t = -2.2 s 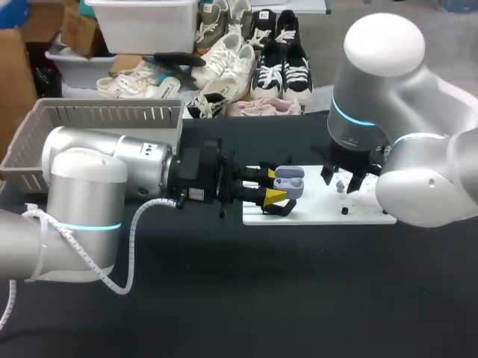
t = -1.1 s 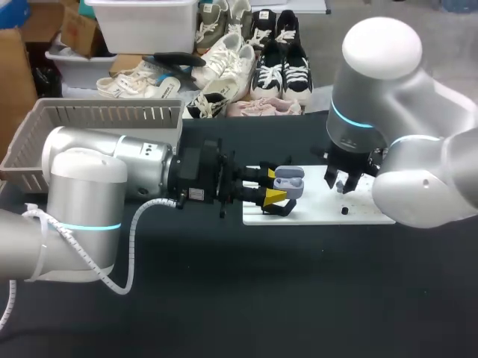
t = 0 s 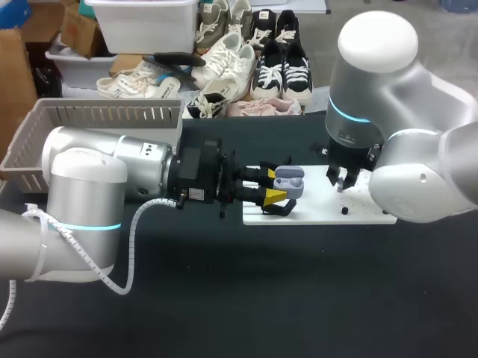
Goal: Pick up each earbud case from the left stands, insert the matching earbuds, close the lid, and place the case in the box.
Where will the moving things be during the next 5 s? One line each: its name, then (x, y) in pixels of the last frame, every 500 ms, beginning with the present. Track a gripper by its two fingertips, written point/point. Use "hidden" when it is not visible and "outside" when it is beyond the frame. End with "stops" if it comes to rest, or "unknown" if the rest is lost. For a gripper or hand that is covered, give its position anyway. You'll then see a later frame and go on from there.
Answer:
lavender earbud: (341, 182) (351, 172) (363, 170) (340, 173) (317, 175) (294, 177) (290, 176) (285, 174) (280, 172) (283, 173) (285, 175)
robot's right gripper: (338, 183)/(345, 186) (348, 174)/(355, 176) (359, 172)/(367, 174) (346, 165)/(354, 165) (312, 174)/(320, 173) (289, 177)/(297, 175) (287, 174)/(295, 172) (276, 173)/(283, 171) (274, 172)/(282, 170) (277, 172)/(285, 170) (279, 173)/(286, 172)

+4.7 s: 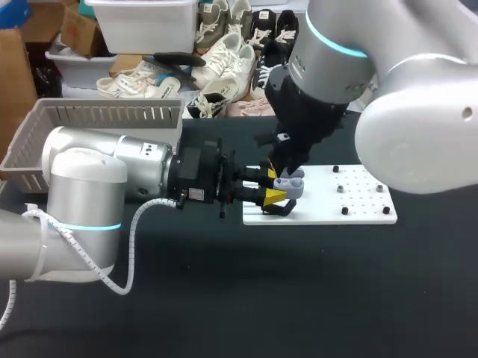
robot's right gripper: (279, 173)/(286, 171) (278, 174)/(286, 172) (280, 176)/(287, 174) (282, 177)/(289, 175) (282, 178)/(289, 176) (280, 178)/(287, 177) (280, 180)/(287, 178) (280, 181)/(287, 179) (275, 181)/(290, 177) (274, 176)/(295, 170) (288, 182)/(309, 176)

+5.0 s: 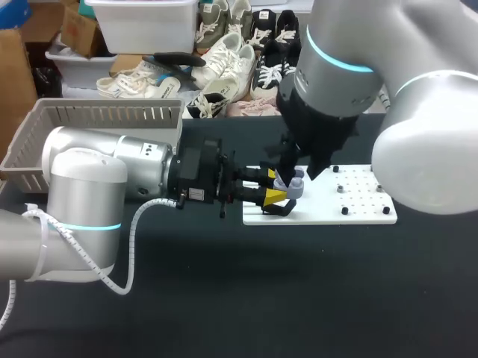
robot's right gripper: (288, 182)/(309, 176) (294, 186)/(316, 180) (295, 189)/(318, 183) (292, 189)/(320, 181) (293, 189)/(323, 182) (291, 187)/(320, 180) (286, 175)/(320, 168) (290, 154)/(338, 153) (292, 160)/(339, 160) (295, 166)/(343, 166) (294, 160)/(343, 159)

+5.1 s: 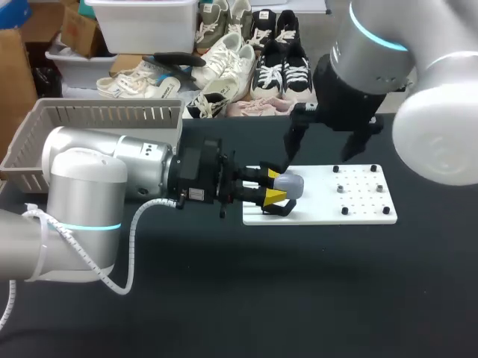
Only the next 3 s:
lavender earbud case: (288, 186) (270, 167) (207, 145) (163, 124) (141, 119) (130, 131) (114, 157)
robot's left gripper: (285, 183)/(284, 194) (266, 165)/(266, 175) (202, 144)/(204, 153) (153, 121)/(158, 130) (132, 119)/(138, 125) (124, 110)/(138, 122) (146, 99)/(157, 121)
robot's right gripper: (293, 157)/(342, 157) (313, 167)/(362, 166) stops

